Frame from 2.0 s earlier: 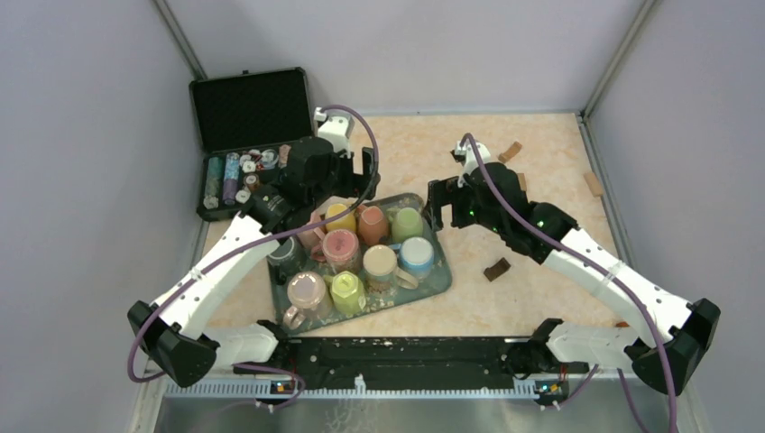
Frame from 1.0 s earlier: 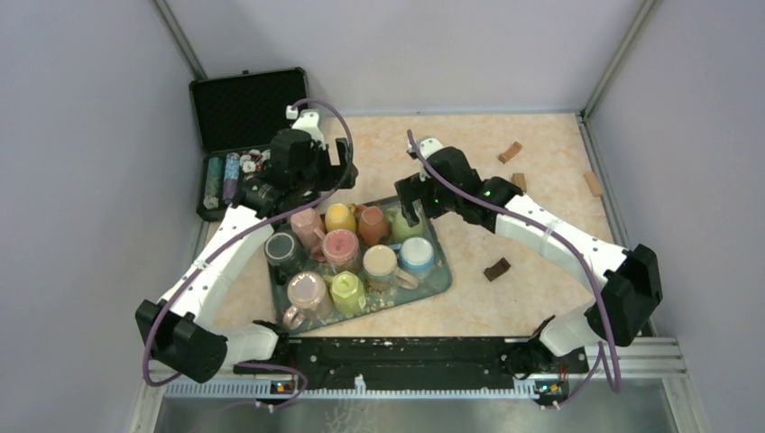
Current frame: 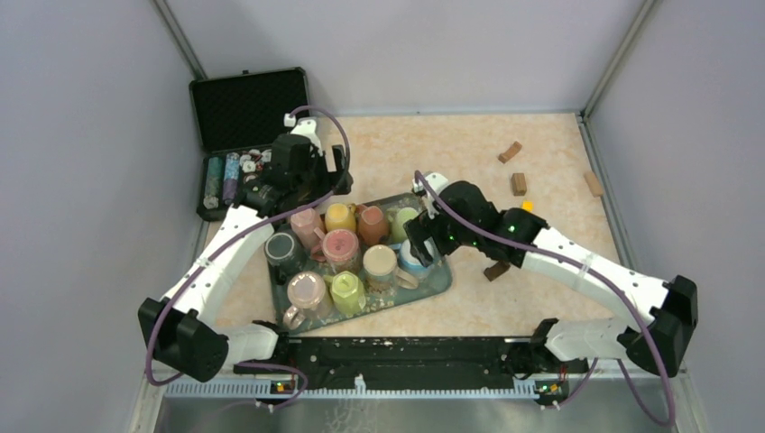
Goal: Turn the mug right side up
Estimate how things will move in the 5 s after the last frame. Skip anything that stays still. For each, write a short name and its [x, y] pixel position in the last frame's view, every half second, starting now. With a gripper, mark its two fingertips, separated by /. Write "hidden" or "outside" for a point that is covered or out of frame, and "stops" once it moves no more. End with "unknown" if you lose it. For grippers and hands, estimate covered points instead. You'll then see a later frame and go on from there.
cream patterned mug: [381, 268] [381, 268] [381, 268] [377, 267] [375, 267] [375, 267] [375, 267] [376, 266] [377, 262] [375, 257] [380, 217]
robot's left gripper: [317, 182]/[350, 179] [318, 183]/[351, 180] [317, 182]/[351, 179] [317, 182]/[351, 180] [317, 182]/[351, 181] [317, 183]/[350, 181] [314, 185]/[348, 183] [313, 186]/[347, 184] [312, 185]/[346, 183] [312, 183]/[346, 179] [310, 151]/[344, 144]
robot's right gripper: [412, 251]/[440, 229] [409, 280]/[423, 263] [398, 282]/[407, 270] [392, 285]/[400, 274] [393, 285]/[402, 273] [394, 287]/[404, 274] [391, 285]/[399, 275] [394, 281]/[397, 276] [398, 280]/[402, 275] [393, 273]/[396, 269] [389, 239]/[393, 236]

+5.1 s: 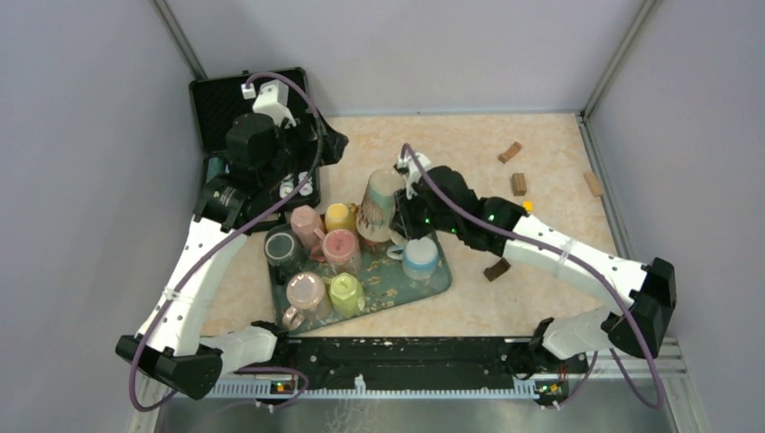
cream patterned mug: [381, 207] [389, 146] [383, 109] [372, 94] [369, 94] [370, 93] [368, 91] [365, 89] [359, 81] [351, 98] [343, 114]
robot's left gripper: [311, 145]/[345, 138] [341, 144]/[366, 137] [357, 155]/[370, 145] [372, 140]/[375, 129] [375, 134]/[376, 128] [376, 132]/[376, 130] [376, 130]/[378, 128] [374, 125]/[377, 122] [362, 107]/[366, 105] [349, 129]/[354, 128] [342, 142]/[348, 141]
robot's right gripper: [391, 224]/[396, 221] [394, 165]/[399, 164] [382, 127]/[386, 129] [370, 109]/[372, 112] [365, 115]/[366, 118] [366, 116]/[366, 119] [369, 118]/[371, 121] [369, 136]/[379, 144] [385, 163]/[398, 173] [407, 192]/[421, 203] [410, 197]/[425, 208]

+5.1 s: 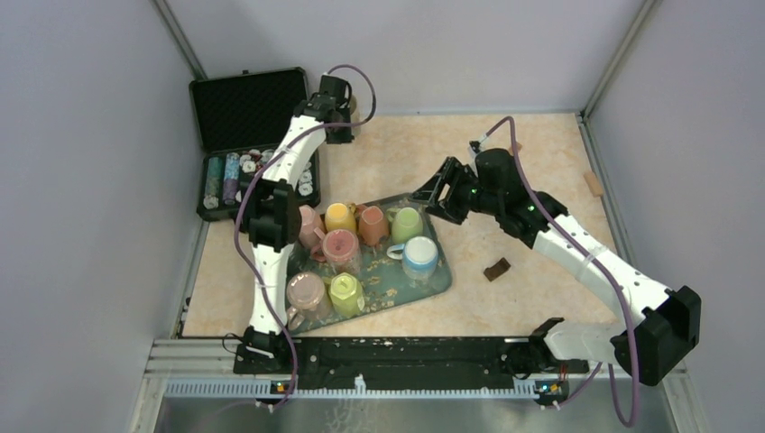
cream patterned mug: [342, 116] [343, 127] stops
robot's left gripper: [342, 142]/[348, 142] [341, 151]/[346, 150] [340, 152]/[345, 151] [339, 152]/[345, 151] [339, 146]/[346, 146] [335, 144]/[351, 143] [321, 133]/[352, 132] [338, 158]/[370, 160] [380, 210]/[406, 224] [400, 237]/[420, 253] [403, 242]/[422, 259]
robot's right gripper: [410, 197]/[425, 208] [422, 188]/[453, 195] [425, 191]/[457, 196] [426, 196]/[458, 201] [426, 198]/[458, 202] [427, 199]/[460, 203] [430, 207]/[464, 209] [423, 237]/[458, 235] [452, 227]/[488, 232] [460, 225]/[495, 231] [459, 223]/[494, 227]

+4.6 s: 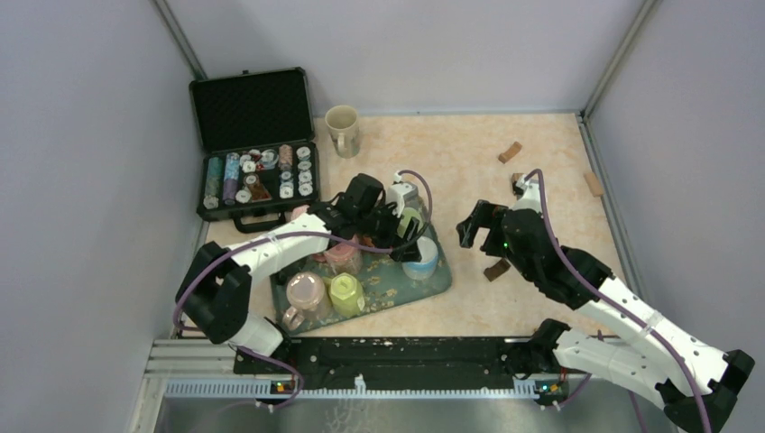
blue and white mug: [420, 257] [422, 260] [422, 261] [423, 262] [423, 264] [423, 265] [423, 264] [425, 263] [425, 260] [425, 255] [427, 218]
robot's left gripper: [401, 242]/[421, 258] [405, 242]/[423, 259] [404, 240]/[422, 258] [406, 244]/[423, 261] [404, 258]/[420, 276] [397, 263]/[415, 281] [399, 264]/[412, 279] [401, 271]/[409, 280] [404, 271]/[407, 275] [403, 269]/[406, 273] [411, 238]/[415, 241]

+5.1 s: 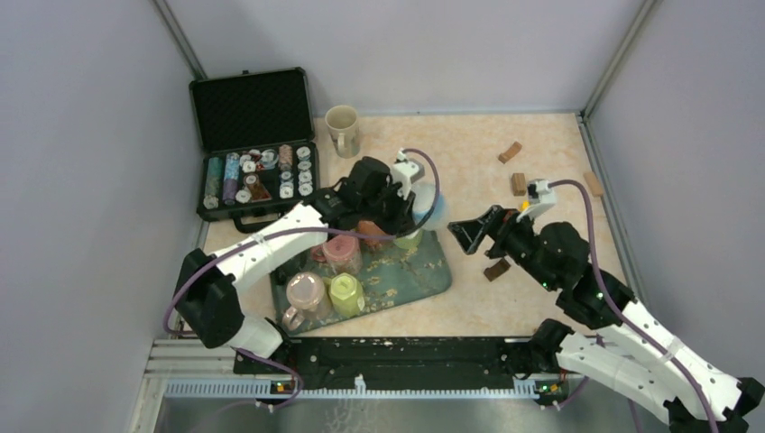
blue and white mug: [428, 208] [427, 161] [430, 126] [436, 119] [439, 120] [442, 121] [438, 123] [436, 125] [422, 130] [407, 136] [395, 141]
robot's left gripper: [410, 224]/[414, 227] [407, 171]/[410, 173] [419, 148]/[421, 150] [428, 145]/[429, 146] [430, 148]/[430, 149] [432, 149]/[432, 150] [430, 147]/[435, 151] [406, 151]/[426, 156] [364, 165]/[394, 168] [345, 168]/[377, 171] [340, 169]/[373, 173]
robot's right gripper: [450, 223]/[478, 221] [418, 197]/[436, 195] [429, 168]/[434, 166] [429, 159]/[429, 157] [427, 158]/[427, 157] [426, 157]/[426, 157] [427, 158]/[428, 158] [426, 155]/[428, 156] [407, 149]/[409, 151] [381, 147]/[383, 149] [396, 154]/[398, 154]

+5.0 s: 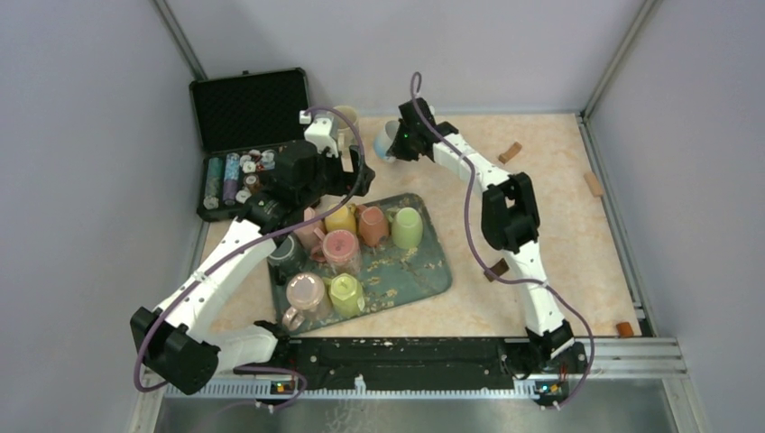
blue and white mug: [393, 141] [413, 135] [390, 138] [384, 139] stops
robot's left gripper: [340, 169]/[373, 172] [339, 169]/[373, 173] [337, 167]/[371, 171] [339, 168]/[372, 172] [339, 168]/[372, 173] [343, 173]/[375, 179] [365, 192]/[394, 203] [392, 202]/[419, 218] [397, 191]/[422, 201] [405, 203]/[428, 208] [406, 218]/[431, 222]
robot's right gripper: [390, 154]/[392, 155] [413, 148]/[416, 147] [392, 153]/[395, 153] [385, 155]/[388, 154] [374, 147]/[384, 145] [370, 147]/[396, 142] [397, 145]/[430, 145] [447, 167]/[480, 176] [472, 175]/[505, 188] [478, 179]/[511, 192] [480, 183]/[514, 196]

